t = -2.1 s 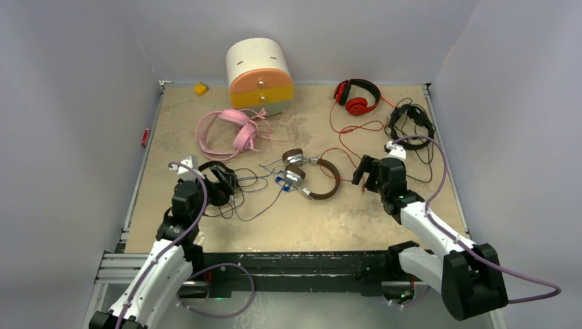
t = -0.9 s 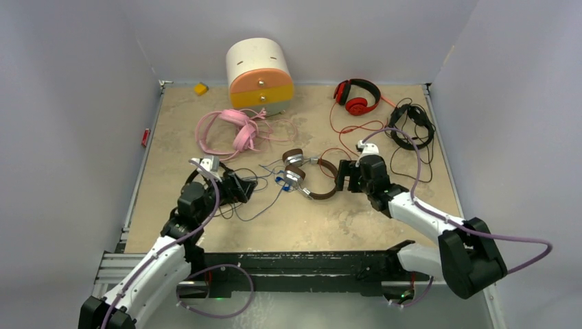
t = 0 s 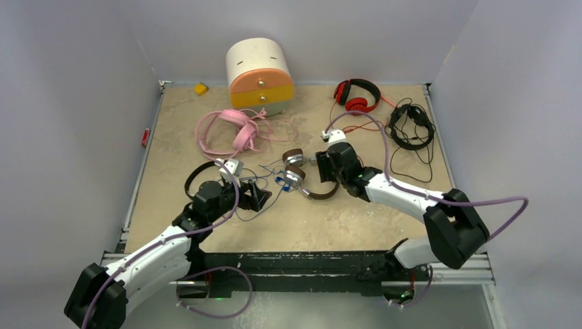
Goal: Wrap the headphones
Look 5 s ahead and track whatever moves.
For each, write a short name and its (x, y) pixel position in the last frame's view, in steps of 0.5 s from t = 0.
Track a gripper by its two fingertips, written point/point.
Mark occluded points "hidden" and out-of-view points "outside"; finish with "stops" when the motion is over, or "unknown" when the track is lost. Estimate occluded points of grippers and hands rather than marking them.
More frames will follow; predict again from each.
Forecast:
brown and silver headphones: (311, 175) (311, 175) (311, 175) (311, 175) (311, 175) (311, 175) (315, 174) (329, 162) (332, 155) (336, 147) (340, 136)
blue headphone cable: (266, 186) (266, 186) (266, 186) (266, 186) (266, 186) (266, 186) (267, 186) (271, 183) (271, 183) (274, 180) (278, 177)
small black headphones: (211, 182) (211, 182) (211, 182) (211, 182) (211, 182) (211, 181) (207, 180) (195, 174) (186, 170) stops
robot's left gripper: (252, 185)/(270, 192) (252, 185)/(270, 192) (252, 185)/(270, 193) (243, 186)/(264, 188) (227, 197)/(248, 189) (221, 202)/(240, 192) (213, 196)/(225, 186) (197, 187)/(205, 173) (201, 168)/(217, 152) (244, 171)/(256, 173) (267, 170)/(272, 179)
robot's right gripper: (322, 170)/(336, 165) (320, 170)/(327, 167) (336, 159)/(336, 159) (361, 156)/(375, 159) (330, 174)/(348, 173) (327, 181)/(341, 180) (343, 177)/(343, 177) (363, 164)/(363, 164) (363, 159)/(363, 159) (369, 152)/(369, 152) (376, 145)/(376, 145)

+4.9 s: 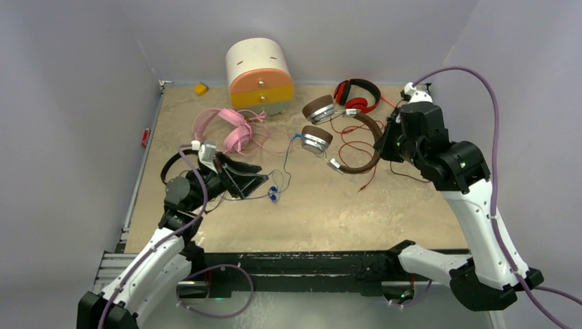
brown and silver headphones: (341, 135) (335, 137) (334, 135) (333, 134) (334, 135) (335, 136) (329, 137) (324, 137) (321, 139) (319, 141) (323, 149)
robot's left gripper: (261, 167)/(267, 175) (286, 183)/(291, 196) (280, 173)/(291, 185) (285, 180)/(286, 180) (284, 184)/(285, 185) (281, 180)/(286, 184) (270, 191)/(284, 202) (270, 179)/(284, 193) (284, 171)/(285, 172) (285, 180)/(286, 181) (276, 176)/(285, 186)
robot's right gripper: (377, 144)/(377, 144) (372, 146)/(372, 146) (369, 146)/(369, 146) (369, 143)/(369, 143) (371, 140)/(371, 140) (371, 145)/(371, 145) (364, 142)/(364, 142) (357, 148)/(357, 148) (355, 150)/(355, 150) (353, 150)/(353, 150) (357, 159)/(357, 159)

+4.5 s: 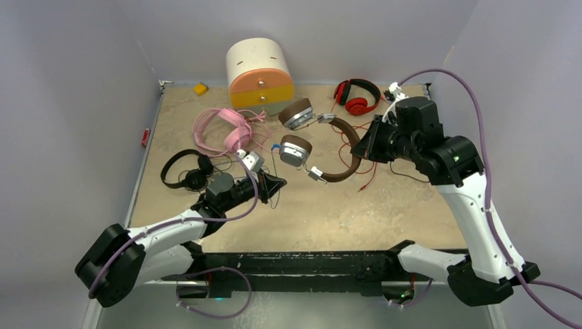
brown and silver headphones: (319, 141) (322, 148) (326, 155) (324, 159) (323, 161) (322, 162) (321, 163) (317, 165) (312, 167) (318, 153) (325, 137)
blue headphone cable: (269, 178) (270, 183) (270, 187) (268, 191) (267, 193) (267, 193) (267, 194) (266, 192) (264, 191) (269, 182) (274, 173)
robot's left gripper: (285, 180)/(286, 181) (276, 176)/(286, 186) (278, 177)/(288, 188) (282, 169)/(290, 175) (284, 170)/(288, 174) (279, 168)/(285, 173) (282, 170)/(286, 174) (284, 169)/(284, 170) (276, 178)/(276, 180) (273, 163)/(279, 183) (266, 177)/(277, 193)
robot's right gripper: (353, 149)/(353, 149) (357, 158)/(357, 158) (359, 161)/(359, 161) (359, 163)/(359, 163) (357, 162)/(357, 162) (355, 163)/(355, 163) (355, 163)/(355, 163) (351, 166)/(351, 166) (345, 165)/(345, 165) (348, 163)/(348, 163) (359, 149)/(359, 149)

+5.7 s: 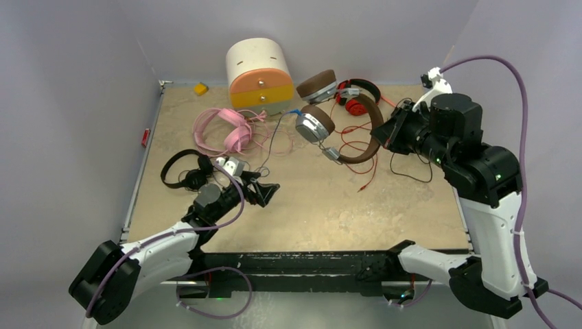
brown and silver headphones: (339, 117) (342, 115) (336, 124) (344, 117) (350, 126) (351, 132) (354, 132) (367, 123) (366, 119) stops
blue headphone cable: (269, 156) (272, 157) (277, 161) (288, 158) (297, 170) (295, 176) (291, 176) (293, 170) (300, 167) (304, 169) (303, 176)
robot's left gripper: (261, 173)/(278, 184) (263, 173)/(271, 177) (285, 175)/(286, 176) (305, 198)/(305, 199) (290, 204)/(301, 214) (280, 183)/(300, 197) (283, 156)/(302, 169) (299, 161)/(310, 172) (317, 181)/(317, 182) (334, 202)/(334, 202) (332, 226)/(333, 227)
robot's right gripper: (375, 130)/(375, 130) (390, 122)/(390, 122) (375, 134)/(375, 134) (369, 130)/(369, 130) (396, 145)/(396, 145) (383, 154)/(383, 154) (385, 159)/(385, 159) (398, 149)/(398, 149) (407, 154)/(407, 154) (378, 152)/(378, 152) (388, 151)/(388, 151)

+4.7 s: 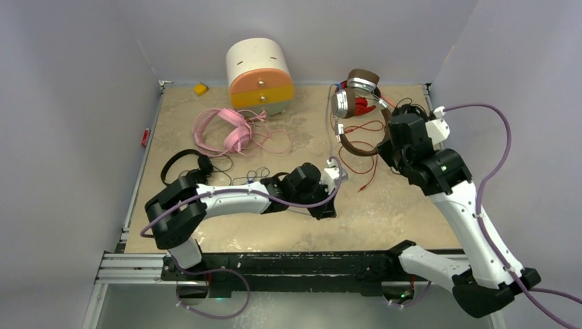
brown and silver headphones: (362, 112) (365, 121) (349, 144) (326, 167) (318, 180) (312, 190) (318, 188) (323, 185) (322, 185) (313, 192) (313, 189)
blue headphone cable: (303, 173) (303, 179) (290, 181) (277, 182) (277, 187) (281, 189) (284, 195) (286, 199) (287, 198) (290, 197) (294, 196)
robot's left gripper: (335, 214)/(336, 215) (330, 239)/(330, 240) (325, 225)/(326, 226) (311, 195)/(312, 196) (312, 178)/(313, 179) (297, 148)/(298, 149) (295, 146)/(295, 147) (287, 152)/(287, 152) (286, 151)/(287, 152) (301, 142)/(302, 143) (302, 156)/(303, 156)
robot's right gripper: (382, 144)/(382, 144) (392, 150)/(392, 150) (381, 160)/(381, 160) (357, 167)/(357, 167) (344, 176)/(344, 176) (338, 182)/(338, 182) (346, 182)/(346, 182) (361, 175)/(361, 175) (357, 176)/(357, 176) (341, 184)/(341, 184) (340, 178)/(340, 178)

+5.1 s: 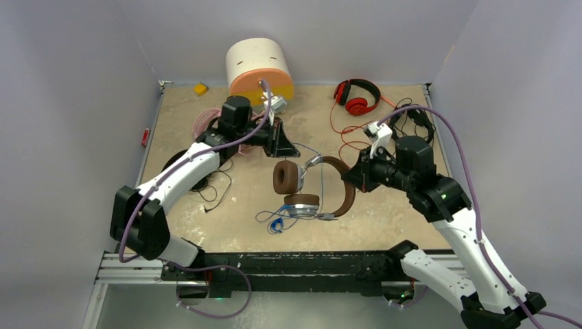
brown and silver headphones: (314, 188) (316, 186) (315, 187) (311, 192) (315, 191) (325, 155) (331, 128) (335, 117) (339, 113) (342, 106) (358, 102)
blue headphone cable: (295, 196) (293, 194) (292, 191) (291, 187) (291, 190) (289, 191) (297, 185) (304, 182) (303, 182) (300, 175) (307, 173)
robot's left gripper: (300, 153)/(300, 154) (285, 145)/(286, 146) (285, 136)/(286, 136) (284, 126)/(284, 127) (276, 132)/(277, 133) (279, 156)/(279, 157) (293, 170)/(296, 175) (299, 171)/(309, 181) (310, 183)/(319, 192) (311, 193)/(312, 194) (296, 209)/(297, 209)
robot's right gripper: (343, 175)/(343, 175) (347, 176)/(347, 176) (340, 182)/(340, 182) (340, 185)/(340, 185) (345, 184)/(345, 184) (358, 160)/(358, 160) (362, 144)/(362, 144) (368, 137)/(368, 137) (373, 131)/(373, 131) (377, 127)/(377, 127) (395, 121)/(395, 121)

